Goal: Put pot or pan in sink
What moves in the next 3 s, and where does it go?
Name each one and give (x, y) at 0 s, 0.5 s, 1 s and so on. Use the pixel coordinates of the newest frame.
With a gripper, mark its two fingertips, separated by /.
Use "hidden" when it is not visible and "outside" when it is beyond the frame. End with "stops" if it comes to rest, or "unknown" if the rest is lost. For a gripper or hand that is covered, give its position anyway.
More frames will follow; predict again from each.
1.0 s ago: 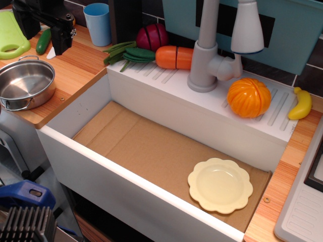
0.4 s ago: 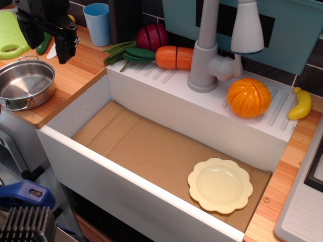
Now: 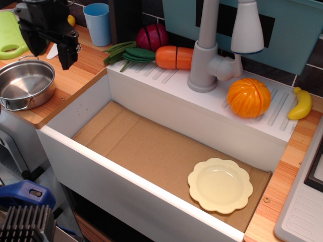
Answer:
silver metal pot: (26, 84) (26, 84) (26, 84) (27, 84) (28, 85) (63, 83) (91, 93)
black robot gripper: (37, 55)/(66, 69) (34, 69)/(63, 81) (33, 81)/(62, 91) (42, 90)/(60, 96) (51, 95)/(57, 98) (87, 91)/(93, 93) (117, 97)/(124, 100)

